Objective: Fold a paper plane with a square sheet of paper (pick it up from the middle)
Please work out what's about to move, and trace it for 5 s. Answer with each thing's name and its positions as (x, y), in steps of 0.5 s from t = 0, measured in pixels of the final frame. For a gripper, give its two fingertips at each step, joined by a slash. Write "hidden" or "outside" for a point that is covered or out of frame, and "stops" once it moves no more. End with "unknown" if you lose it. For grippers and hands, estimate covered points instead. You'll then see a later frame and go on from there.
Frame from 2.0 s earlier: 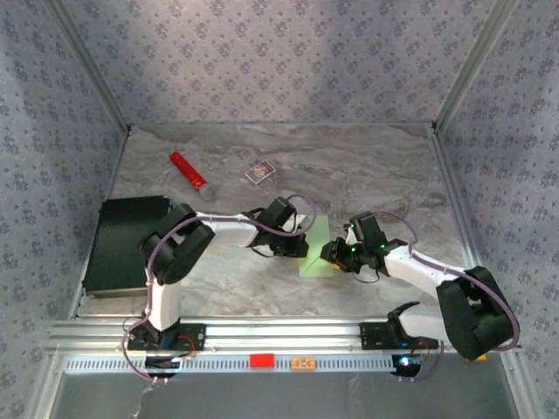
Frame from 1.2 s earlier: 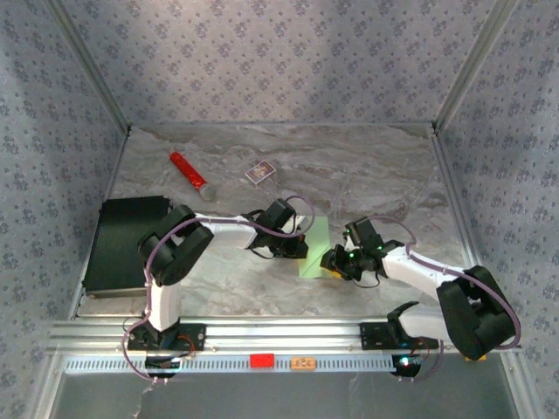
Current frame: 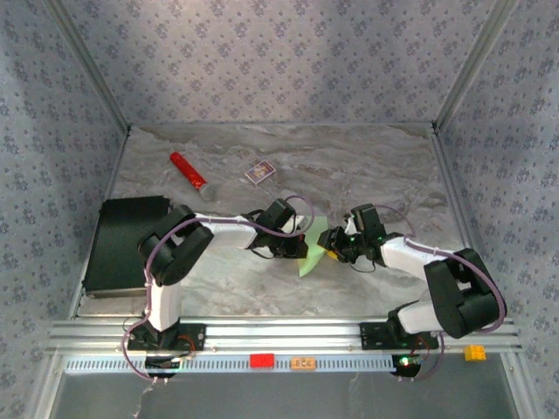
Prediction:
light green folded paper: (312, 244) (312, 245) (312, 246) (312, 246) (313, 245) (325, 239) (341, 232) (338, 227) (314, 237) (307, 242) (307, 242)
robot's left gripper: (306, 256)/(306, 256) (306, 256)/(306, 256) (306, 256)/(306, 256) (305, 256)/(305, 256) (299, 252)/(303, 252) (281, 239)/(287, 239) (257, 230)/(266, 230) (227, 225)/(237, 222) (208, 227)/(219, 222) (229, 232)/(242, 229) (274, 238)/(284, 237)
robot's right gripper: (318, 243)/(325, 250) (319, 247)/(325, 253) (320, 246)/(323, 249) (321, 247)/(322, 249) (322, 246)/(322, 246) (329, 235)/(329, 236) (344, 230)/(345, 230) (340, 223)/(341, 223) (294, 238)/(299, 236) (303, 235)/(311, 237) (316, 240)/(318, 242)

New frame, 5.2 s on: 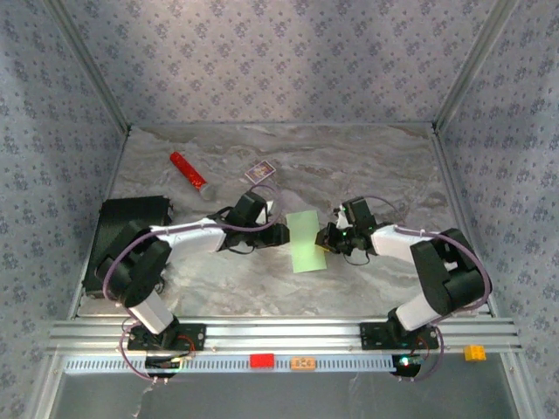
robot's left gripper: (278, 241)/(288, 239) (285, 244)/(293, 242) (289, 245)/(296, 242) (293, 245)/(300, 243) (293, 244)/(299, 242) (293, 242)/(295, 242) (293, 241)/(293, 241) (285, 242)/(285, 242) stops
robot's right gripper: (316, 242)/(318, 243) (317, 245)/(319, 247) (317, 245)/(319, 246) (318, 245)/(319, 246) (318, 245)/(319, 246) (318, 245)/(319, 246) (315, 243)/(321, 247) (305, 242)/(321, 241) (286, 276)/(298, 260) (284, 271)/(293, 257) (289, 268)/(293, 261)

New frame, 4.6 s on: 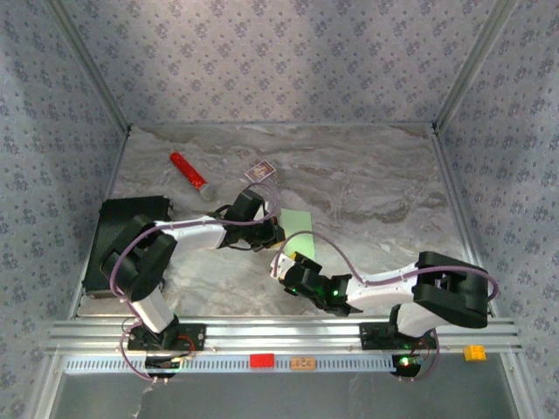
light green folded paper: (299, 239) (299, 239) (298, 240) (297, 240) (299, 236) (295, 242) (293, 246) stops
robot's left gripper: (285, 240)/(285, 240) (285, 240)/(285, 240) (285, 240)/(285, 240) (279, 243)/(285, 240) (267, 241)/(278, 236) (267, 239)/(276, 235) (276, 230)/(281, 228) (288, 232)/(292, 231) (289, 238)/(291, 237) stops
robot's right gripper: (284, 269)/(292, 257) (289, 267)/(293, 261) (290, 264)/(292, 262) (293, 262)/(293, 262) (297, 256)/(297, 255) (288, 263)/(289, 263) (282, 268)/(283, 268) (283, 269)/(283, 269) (286, 267)/(286, 267) (296, 261)/(297, 261) (299, 260)/(299, 260)

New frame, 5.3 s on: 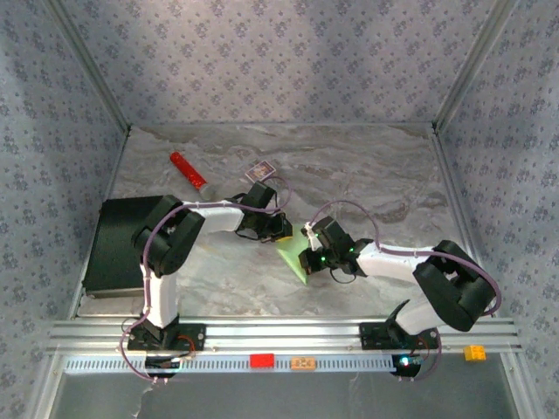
robot's left gripper: (289, 237)/(291, 236) (289, 237)/(292, 236) (289, 237)/(291, 236) (289, 237)/(291, 236) (288, 236)/(291, 235) (285, 225)/(287, 224) (288, 250)/(288, 250) (290, 250)/(290, 250) (290, 253)/(290, 253) stops

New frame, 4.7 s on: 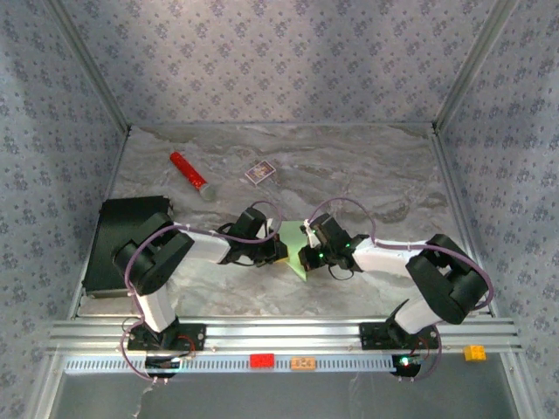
robot's left gripper: (288, 256)/(288, 256) (290, 239)/(292, 238) (290, 234)/(292, 233) (288, 239)/(290, 238) (289, 228)/(292, 227) (292, 252)/(293, 252) (290, 256)/(291, 255) stops
robot's right gripper: (301, 257)/(302, 257) (302, 258)/(302, 258) (301, 258)/(302, 257) (301, 258)/(302, 257) (302, 257)/(302, 257) (302, 257)/(302, 257) (302, 257)/(302, 257) (300, 252)/(304, 252) (288, 266)/(289, 266) (290, 270)/(290, 270) (298, 276)/(299, 276)

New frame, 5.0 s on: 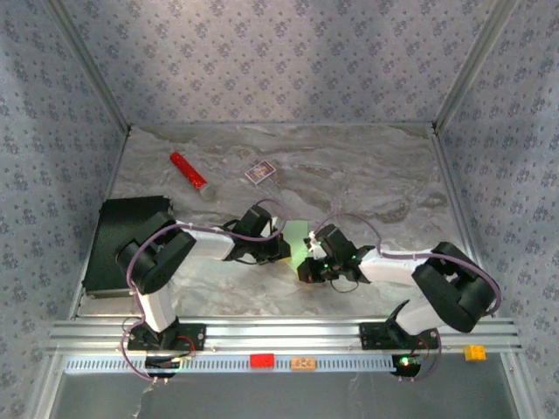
robot's left gripper: (290, 256)/(291, 256) (290, 256)/(291, 256) (290, 256)/(291, 256) (290, 256)/(291, 256) (290, 255)/(291, 255) (292, 249)/(293, 249) (284, 249)/(285, 248) (272, 242)/(274, 242) (286, 247)/(288, 246) stops
robot's right gripper: (298, 276)/(299, 276) (293, 272)/(294, 272) (304, 281)/(305, 281) (299, 263)/(300, 263) (296, 265)/(297, 265) (295, 264)/(296, 264) (296, 264)/(296, 264) (297, 264)/(297, 264) (298, 264)/(298, 264) (288, 260)/(288, 260) (298, 273)/(299, 273)

